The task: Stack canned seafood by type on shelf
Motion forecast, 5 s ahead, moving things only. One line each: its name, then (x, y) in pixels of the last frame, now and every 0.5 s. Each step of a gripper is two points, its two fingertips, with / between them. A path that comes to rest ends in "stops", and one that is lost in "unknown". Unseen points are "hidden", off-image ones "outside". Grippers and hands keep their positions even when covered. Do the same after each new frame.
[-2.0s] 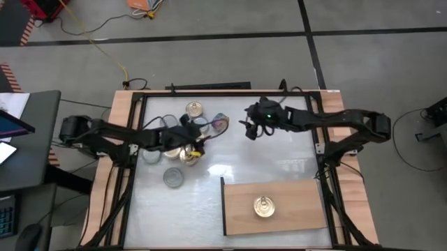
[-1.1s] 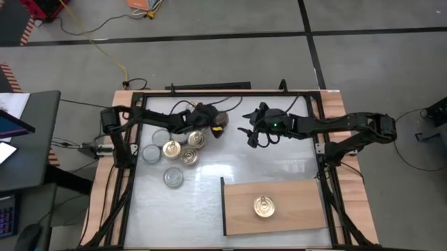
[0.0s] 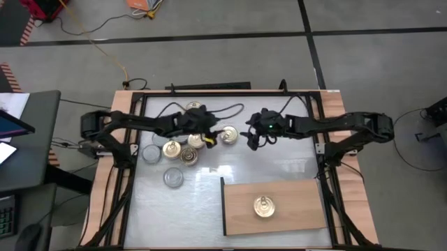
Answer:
gold-lidded can with pink label: (228, 135) (228, 135) (233, 134) (238, 133) (240, 133) (240, 135) (239, 134) hidden hidden hidden hidden
robot's left gripper: (221, 120)/(224, 130) (203, 126)/(206, 136) (198, 130)/(202, 140) (198, 131)/(201, 140) (198, 131)/(201, 141) (197, 133)/(200, 143) (198, 134)/(200, 144) stops
robot's right gripper: (241, 133)/(246, 124) (236, 133)/(242, 124) (238, 136)/(243, 128) (246, 138)/(252, 129) (249, 130)/(256, 121) (236, 132)/(243, 122) (234, 139)/(236, 127) (233, 143)/(231, 131) (236, 147)/(227, 132) (238, 143)/(230, 129) (243, 142)/(236, 131)

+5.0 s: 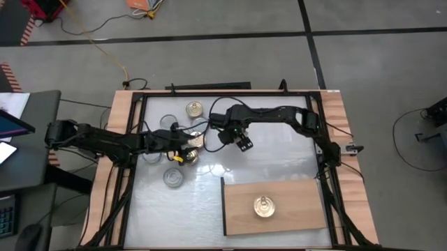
gold-lidded can with pink label: hidden (244, 137) (254, 156) (258, 177) (262, 197) (265, 205) (266, 205) (265, 205) (265, 205) (263, 205) (259, 204)
robot's right gripper: (243, 142)/(236, 131) (248, 140)/(244, 132) (255, 159)/(253, 153) (263, 195)/(260, 189) (263, 206)/(261, 198) (266, 209)/(265, 198) (268, 208)/(268, 195) (264, 202)/(265, 188) (281, 192)/(283, 175) (281, 204)/(281, 185) (273, 205)/(277, 187)

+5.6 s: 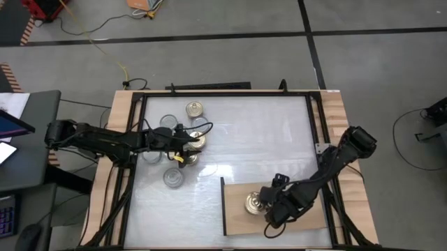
silver can with green label: (173, 178) (173, 178) (173, 178) (173, 178) (173, 178) (174, 178) (179, 181) (183, 184) (187, 187) (191, 190) (193, 189)
robot's left gripper: (200, 141)/(201, 151) (200, 146)/(200, 157) (191, 148)/(192, 158) (179, 166)/(180, 177) (176, 175)/(176, 186) (176, 176)/(175, 186) (174, 174)/(173, 181) (172, 187)/(171, 187) (171, 192)/(171, 192) (183, 189)/(182, 199) (195, 179)/(191, 195)
robot's right gripper: (265, 207)/(270, 188) (270, 202)/(274, 182) (253, 154)/(260, 137) (230, 127)/(239, 113) (222, 124)/(232, 111) (222, 125)/(230, 111) (223, 122)/(231, 108) (223, 122)/(231, 109) (223, 123)/(231, 109) (224, 126)/(231, 112) (231, 130)/(238, 115)

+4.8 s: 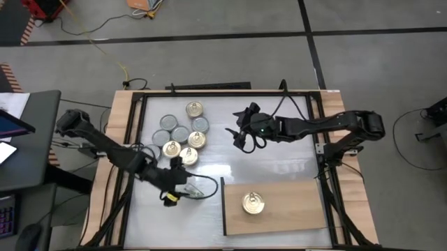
silver can with green label: (193, 192) (193, 186) (192, 180) (191, 174) (211, 155) (225, 149) (235, 150) (245, 152) (255, 155) (264, 159) (271, 162)
robot's left gripper: (192, 177)/(190, 194) (194, 183)/(188, 198) (186, 183)/(183, 189) (193, 172)/(192, 179) (213, 158)/(212, 165) (229, 146)/(228, 154) (240, 153)/(239, 159) (244, 150)/(243, 160) (233, 152)/(231, 163) (254, 151)/(254, 165) (268, 154)/(267, 170)
robot's right gripper: (227, 127)/(234, 113) (233, 130)/(240, 116) (238, 133)/(245, 118) (247, 139)/(255, 123) (253, 141)/(258, 125) (247, 154)/(252, 138) (247, 157)/(251, 141) (249, 157)/(251, 149) (270, 169)/(271, 161) (273, 165)/(273, 157) (276, 166)/(277, 158)

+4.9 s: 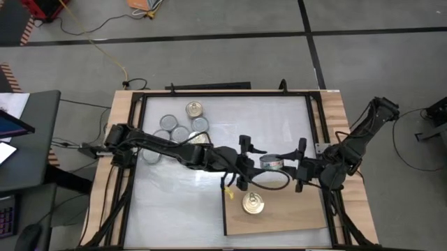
silver can with green label: (271, 162) (273, 162) (273, 163) (274, 180) (283, 199) (291, 209) (298, 197) (297, 185) (294, 185) (291, 189) (286, 194)
robot's left gripper: (267, 154)/(265, 170) (271, 158)/(271, 165) (269, 155)/(268, 161) (272, 185)/(269, 191) (283, 196)/(280, 202) (287, 204)/(283, 208) (294, 194)/(290, 198) (292, 186)/(288, 188) (289, 183)/(286, 183) (286, 188)/(283, 188) (285, 192)/(279, 193)
robot's right gripper: (275, 165)/(276, 157) (277, 168)/(278, 159) (281, 173)/(281, 159) (294, 144)/(298, 128) (295, 128)/(301, 115) stops

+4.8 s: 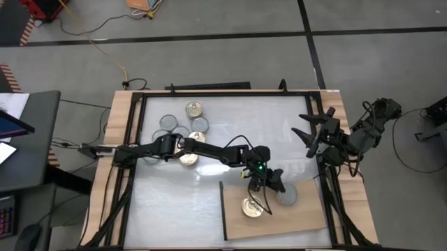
robot's left gripper: (284, 193)/(279, 193) (286, 189)/(280, 189) (286, 187)/(281, 187) (287, 185)/(281, 185) (290, 182)/(284, 182) (284, 168)/(278, 170) (243, 162)/(239, 165) (218, 173)/(217, 177) (209, 174)/(209, 178) (213, 177)/(213, 188) (223, 173)/(224, 185)
robot's right gripper: (292, 129)/(299, 116) (292, 129)/(299, 116) (292, 129)/(299, 116) (292, 129)/(299, 116) (292, 130)/(299, 117) (291, 132)/(297, 119) (291, 132)/(297, 120) (270, 145)/(275, 131) (265, 142)/(270, 129) (265, 136)/(271, 124) (265, 132)/(271, 120)

